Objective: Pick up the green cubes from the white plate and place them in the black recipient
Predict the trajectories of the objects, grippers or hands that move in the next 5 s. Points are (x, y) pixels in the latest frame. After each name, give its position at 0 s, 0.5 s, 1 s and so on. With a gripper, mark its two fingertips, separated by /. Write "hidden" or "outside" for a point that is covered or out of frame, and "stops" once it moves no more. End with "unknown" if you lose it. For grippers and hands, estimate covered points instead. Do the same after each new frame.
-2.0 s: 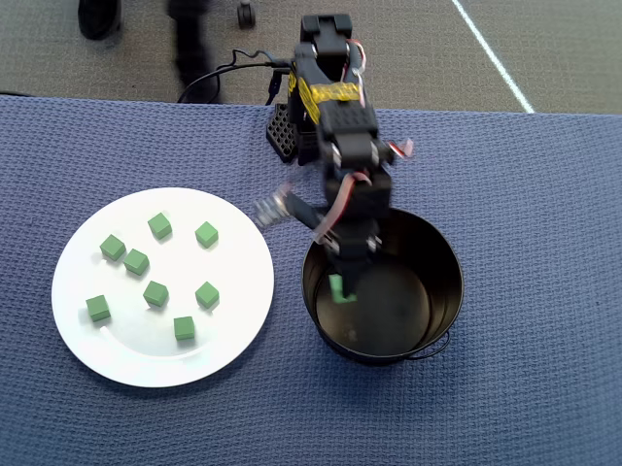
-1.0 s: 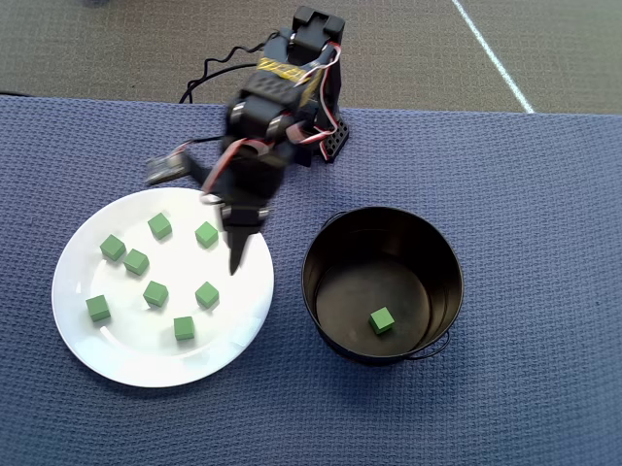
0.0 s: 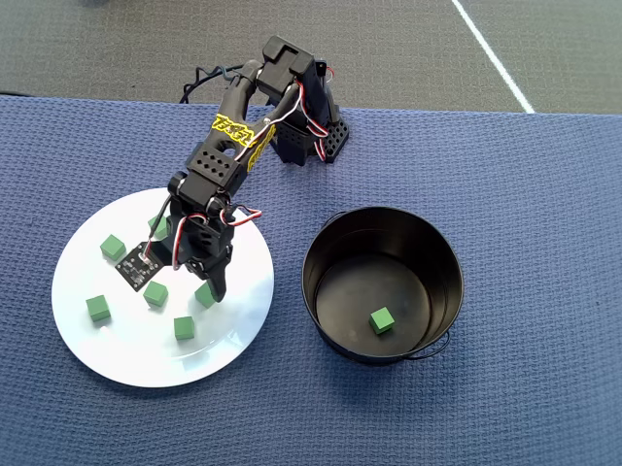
green cube: (207, 295) (206, 295) (215, 285) (283, 251) (382, 267) (385, 286) (387, 294) stops
green cube: (184, 328) (184, 328) (184, 328) (184, 328) (184, 328) (184, 328) (184, 328) (184, 328) (183, 329) (182, 303) (296, 284)
gripper: (194, 277)/(210, 294) (203, 291)/(215, 302) (203, 288)/(205, 291) (291, 246)/(294, 248) (382, 259)/(399, 270) (281, 273)/(286, 287) (169, 282)/(162, 294) (174, 307)/(171, 327) (186, 324)/(186, 340) (178, 315)/(178, 318) (296, 278)/(297, 280)

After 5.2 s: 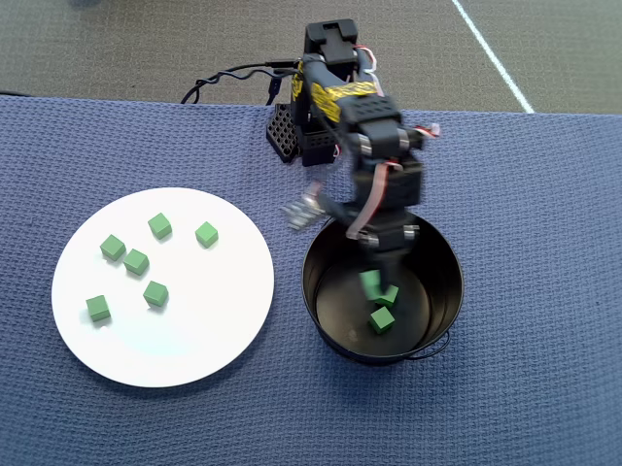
green cube: (382, 320) (368, 321) (360, 321) stops
green cube: (372, 284) (393, 293) (406, 298) stops
green cube: (155, 293) (155, 293) (155, 293) (155, 293) (155, 293) (158, 282) (248, 298) (360, 322) (380, 331) (376, 338) (373, 342)
gripper: (373, 278)/(375, 281) (363, 285)/(373, 306) (183, 276)/(175, 293) (158, 272)/(146, 288) (157, 280)/(148, 293) (159, 280)/(157, 283) (247, 258)/(246, 261) (383, 274)/(388, 285) (311, 259)/(319, 276) (237, 235)/(254, 252) (210, 227)/(232, 250)

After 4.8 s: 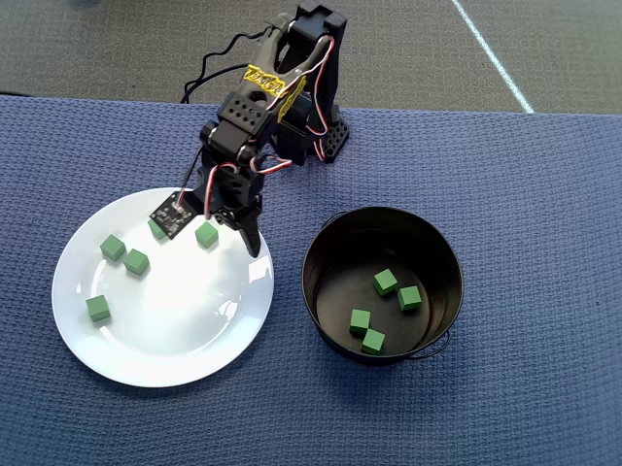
green cube: (206, 234) (202, 238) (202, 239) (202, 239) (202, 239) (202, 239) (202, 239) (201, 239) (199, 234) (213, 250) (313, 283)
gripper: (223, 229)/(246, 251) (201, 230)/(222, 252) (192, 234)/(211, 254) (195, 234)/(215, 251) (201, 230)/(226, 244) (196, 229)/(222, 241) (185, 233)/(213, 244) (183, 238)/(207, 247) (185, 238)/(188, 239) (193, 239)/(195, 242) (317, 281)/(318, 284)

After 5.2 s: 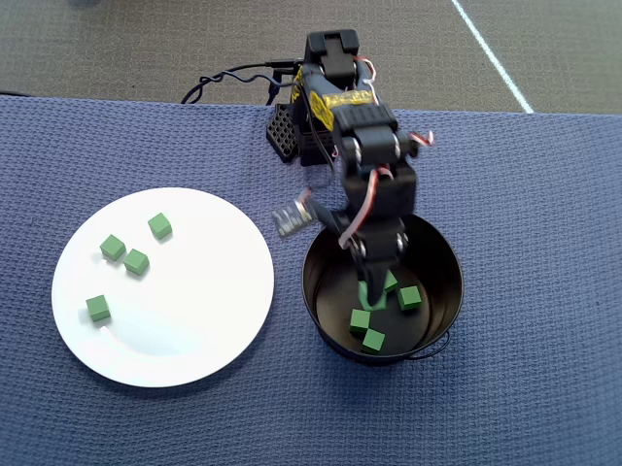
green cube: (372, 295) (421, 320) stops
green cube: (159, 226) (159, 226) (159, 226) (159, 226) (159, 226) (159, 226) (154, 228) (178, 221) (298, 263) (370, 298) (403, 316)
gripper: (367, 290)/(368, 293) (370, 292)/(381, 311) (202, 250)/(203, 269) (178, 221)/(193, 240) (155, 202)/(173, 222) (152, 213)/(170, 232) (144, 221)/(147, 224) (165, 222)/(167, 225) (298, 260)/(300, 262) (363, 280)/(382, 301) (188, 253)/(171, 280)

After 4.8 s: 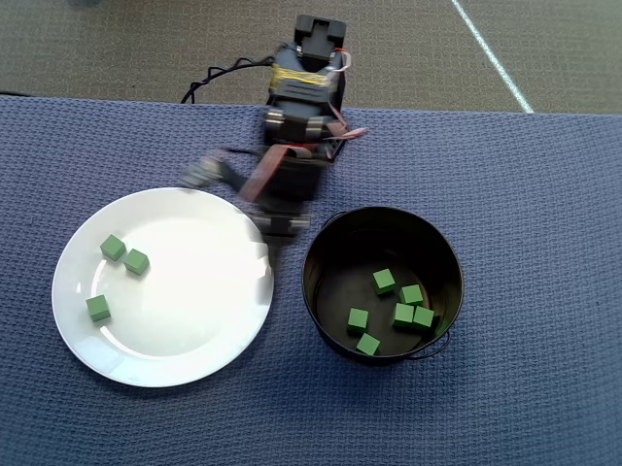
green cube: (136, 262) (136, 262) (136, 262) (137, 260) (144, 250) (271, 248) (404, 264) (408, 273) stops
gripper: (270, 269)/(272, 297) (141, 244)/(116, 263) (152, 249)/(133, 264) (144, 259)/(130, 270) (127, 246)/(124, 248) (297, 259)/(296, 261) (391, 264)/(399, 284) (204, 253)/(187, 267) (143, 228)/(118, 242) (126, 237)/(106, 250) (139, 254)/(127, 268)

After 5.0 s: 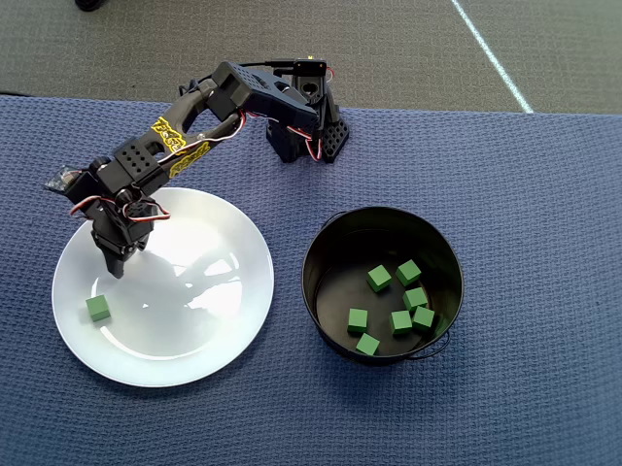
green cube: hidden hidden (119, 245) (119, 245) (120, 239) (187, 247) (305, 275) (376, 297) stops
gripper: (139, 254)/(127, 268) (139, 248)/(126, 262) (135, 243)/(125, 253) (130, 240)/(118, 251) (129, 239)/(126, 242) (168, 233)/(165, 235) (355, 271)/(355, 274) (349, 272)/(356, 294) (153, 271)/(148, 292) (114, 276)/(116, 299) (101, 287)/(107, 309)

